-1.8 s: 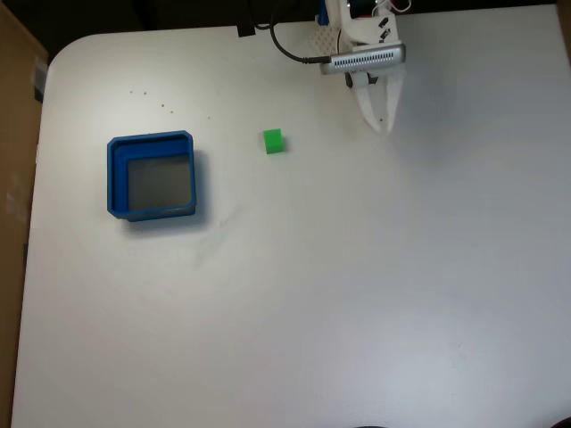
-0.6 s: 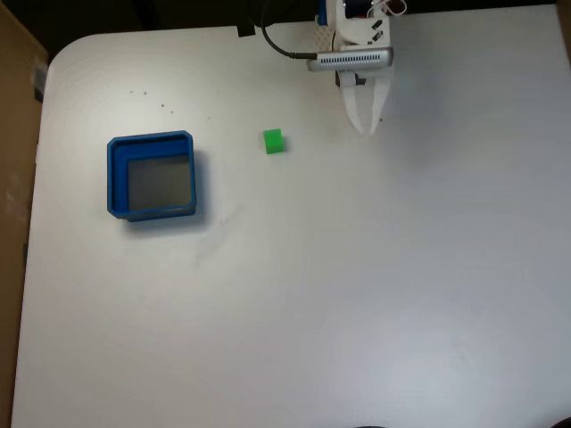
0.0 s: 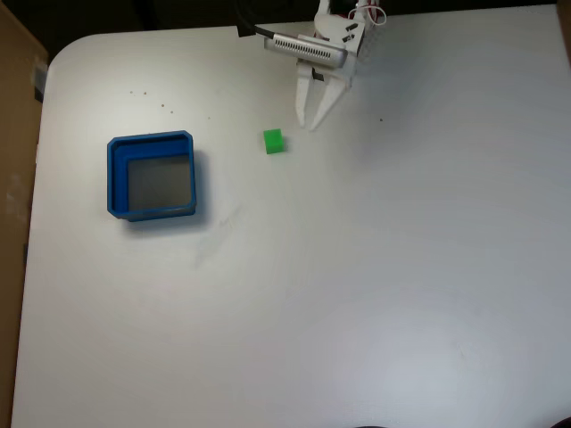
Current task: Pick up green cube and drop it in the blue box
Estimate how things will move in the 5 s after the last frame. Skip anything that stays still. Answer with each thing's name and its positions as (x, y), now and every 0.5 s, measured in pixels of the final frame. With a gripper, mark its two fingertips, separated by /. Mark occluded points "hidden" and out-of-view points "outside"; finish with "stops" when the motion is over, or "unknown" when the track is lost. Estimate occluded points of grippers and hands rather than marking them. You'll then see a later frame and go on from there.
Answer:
gripper: (307, 126)/(305, 126) (284, 118)/(281, 117) (262, 108)/(260, 106) (260, 107)/(258, 105) (266, 114)/(264, 113) (271, 116)/(269, 115) (271, 116)/(269, 115) (270, 111)/(268, 110) (265, 103)/(263, 101) (271, 117)/(269, 116) (276, 113)/(274, 112)

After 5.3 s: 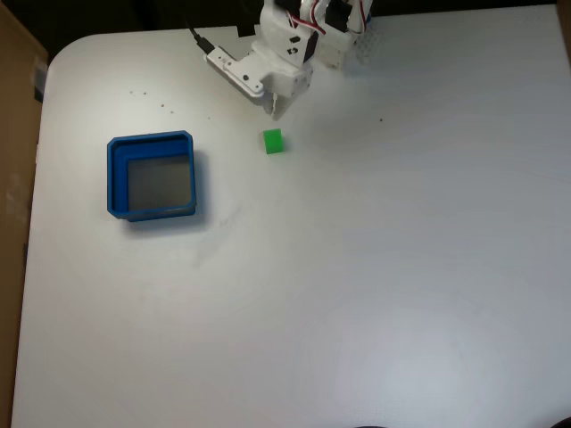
gripper: (271, 123)/(269, 122) (270, 126)/(269, 124) (270, 126)/(268, 124) (270, 127)/(253, 110) (272, 133)/(255, 114) (280, 139)/(263, 121) (275, 151)/(257, 133) (275, 156)/(257, 138) (277, 156)/(260, 138) (272, 165)/(256, 148) (273, 165)/(256, 148)

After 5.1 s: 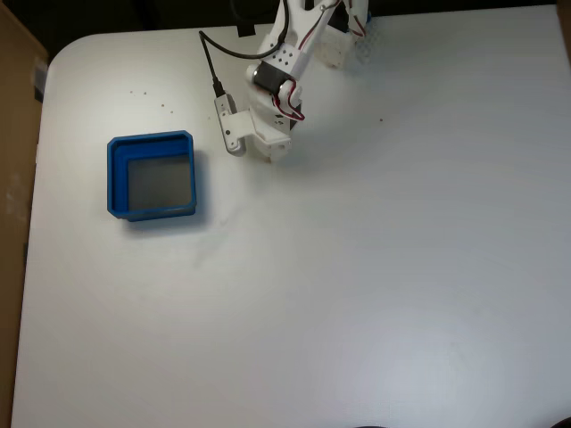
green cube: hidden hidden hidden hidden (278, 152) (278, 152) (274, 152) (251, 146) (228, 140) (204, 135) (187, 148)
gripper: (273, 165)/(256, 148) (273, 165)/(256, 148) (274, 166)/(256, 148) (275, 167)/(258, 149) (275, 167)/(268, 159) (275, 167)/(268, 160) (271, 166)/(264, 159) (259, 160)/(251, 152) (233, 151)/(223, 145) (207, 148)/(196, 141) (169, 158)/(159, 151)

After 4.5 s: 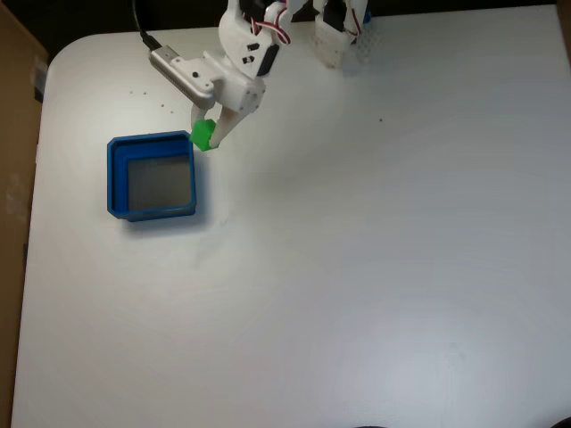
green cube: (204, 135) (187, 148) (170, 161) (159, 172) (156, 177) (153, 182) stops
gripper: (207, 148)/(196, 141) (169, 158)/(159, 151) (157, 181)/(148, 173) (154, 180)/(146, 172) (152, 177)/(143, 169) (151, 177)/(141, 167) (151, 177)/(140, 167) (151, 177)/(137, 164) (155, 161)/(141, 147) (175, 137)/(160, 124) (175, 130)/(161, 116)

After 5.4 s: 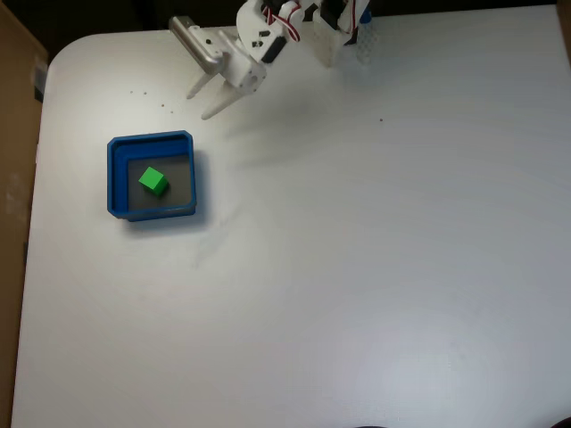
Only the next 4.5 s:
gripper: (196, 118)/(182, 104) (229, 109)/(214, 96) (237, 100)/(222, 86) (270, 111)/(252, 101) (349, 134)/(328, 132) (388, 132)/(367, 134) (390, 131)/(371, 133) (390, 131)/(378, 132) (389, 130)/(387, 130) (389, 130)/(387, 130)

